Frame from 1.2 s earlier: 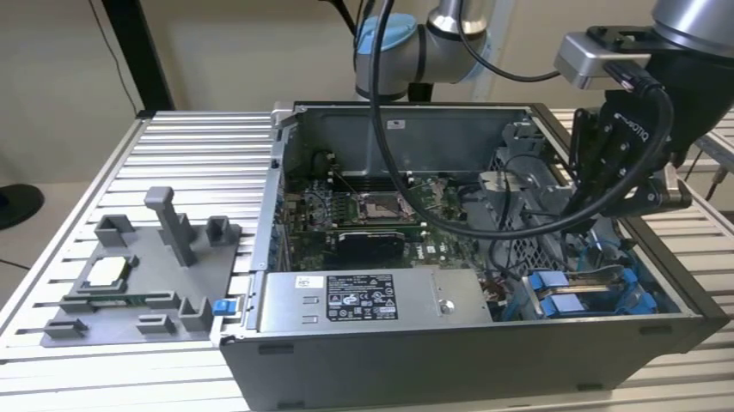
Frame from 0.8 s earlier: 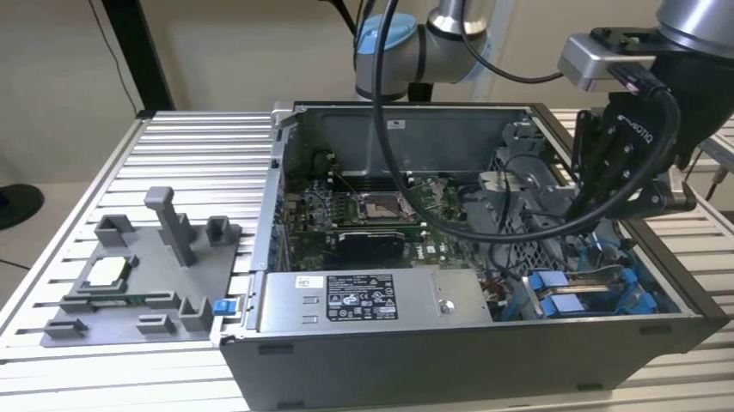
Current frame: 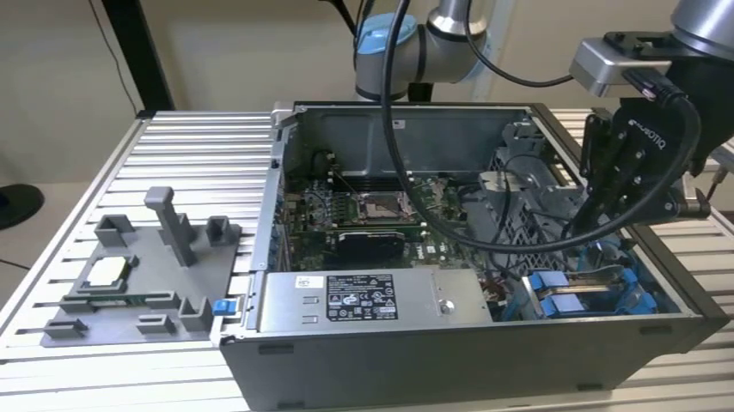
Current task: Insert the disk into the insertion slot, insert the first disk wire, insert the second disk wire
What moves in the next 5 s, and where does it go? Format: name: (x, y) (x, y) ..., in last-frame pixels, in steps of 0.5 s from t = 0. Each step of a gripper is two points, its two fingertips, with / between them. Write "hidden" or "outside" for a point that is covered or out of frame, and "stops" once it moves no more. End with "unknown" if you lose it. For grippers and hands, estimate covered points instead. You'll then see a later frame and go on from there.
black disk power cable: (550, 221) (553, 222) (556, 223) (559, 224) (562, 225) (569, 225) stops
gripper: (586, 227)/(586, 227) (588, 229)/(588, 229) (593, 229)/(593, 229) (594, 229)/(594, 229) (595, 229)/(595, 229) (603, 230)/(603, 230) (610, 233)/(610, 233) (610, 233)/(610, 233) (610, 234)/(610, 234) (610, 238)/(610, 238) (613, 243)/(613, 243)

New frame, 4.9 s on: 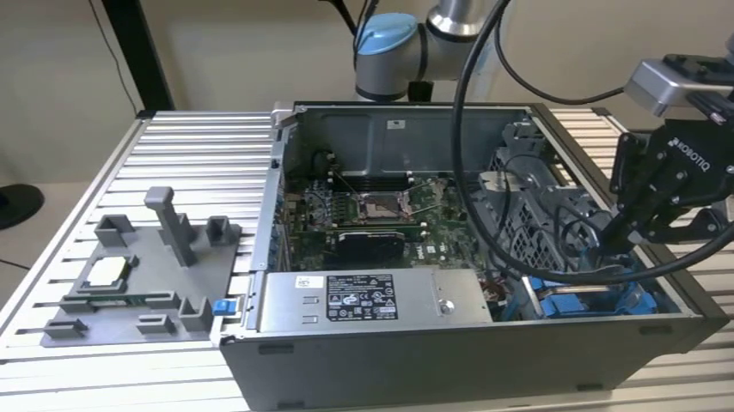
gripper: (612, 242)/(612, 242) (614, 245)/(614, 245) (614, 246)/(614, 246) (614, 246)/(614, 246) (613, 248)/(613, 248) (610, 250)/(610, 250) (608, 249)/(608, 249) (610, 253)/(610, 253) stops

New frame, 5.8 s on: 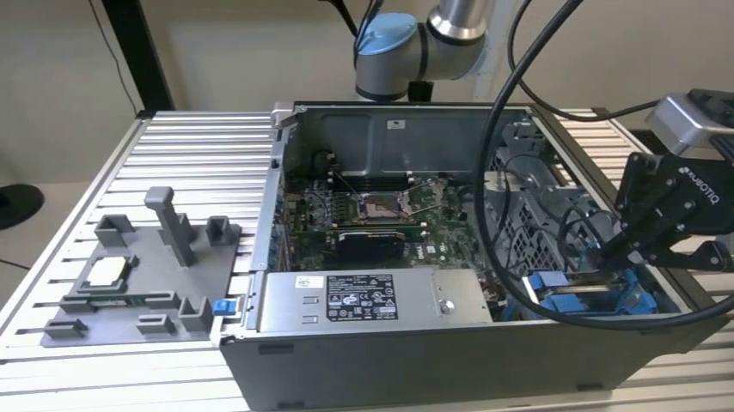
gripper: (612, 257)/(612, 257) (609, 261)/(609, 261) (611, 262)/(611, 262) (609, 263)/(609, 263) (608, 263)/(608, 263) (608, 264)/(608, 264) (607, 266)/(607, 266) (604, 270)/(604, 270) (593, 234)/(631, 299) (594, 230)/(634, 300) (599, 220)/(642, 291)

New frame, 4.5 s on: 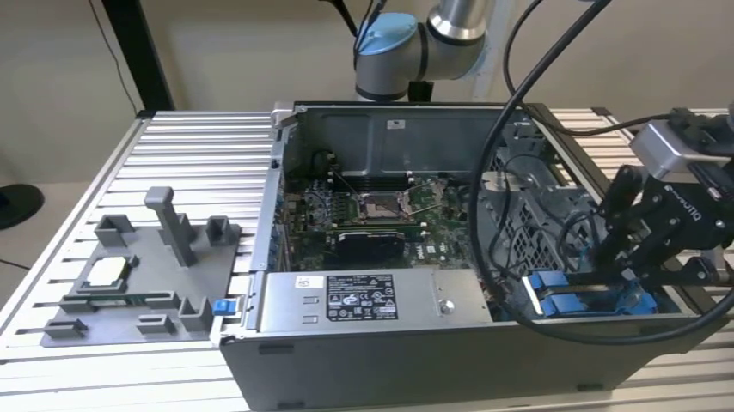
gripper: (594, 230)/(634, 300) (599, 220)/(642, 291) (605, 211)/(650, 282) (609, 204)/(655, 276) (612, 200)/(659, 272) (612, 200)/(659, 272) (612, 200)/(660, 271) (614, 197)/(662, 269) (619, 197)/(668, 268) (633, 197)/(684, 267) (642, 197)/(693, 267)

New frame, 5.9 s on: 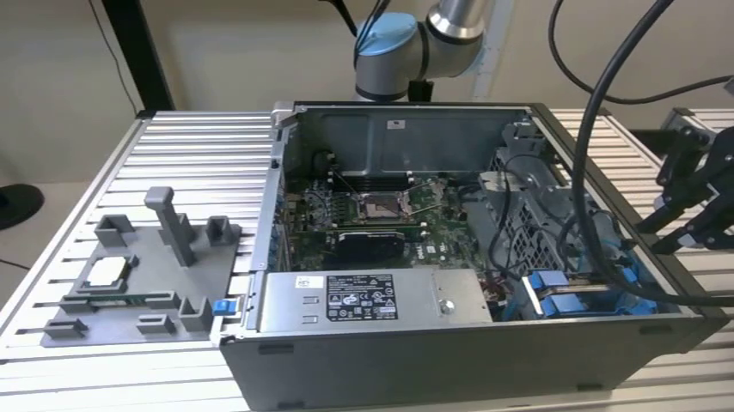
gripper: (640, 197)/(690, 267) (638, 198)/(686, 267) (635, 199)/(682, 269) (634, 200)/(681, 269) (634, 200)/(681, 269) (633, 200)/(681, 270) (632, 203)/(678, 273) (629, 201)/(674, 271) (621, 201)/(665, 270) stops

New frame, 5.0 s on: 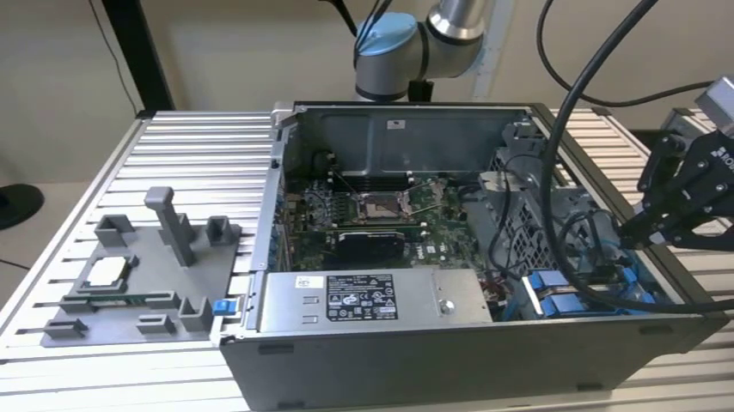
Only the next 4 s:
thin disk data cable: (589, 215) (589, 215) (588, 214) (587, 212) (585, 211) (584, 210) (581, 206) (578, 202) (575, 197)
gripper: (620, 197)/(662, 267) (620, 197)/(661, 267) (628, 236)/(628, 236) (628, 236)/(628, 236) (628, 235)/(628, 235) (624, 229)/(624, 229) (620, 224)/(620, 224) (617, 218)/(617, 218) (615, 212)/(615, 212)

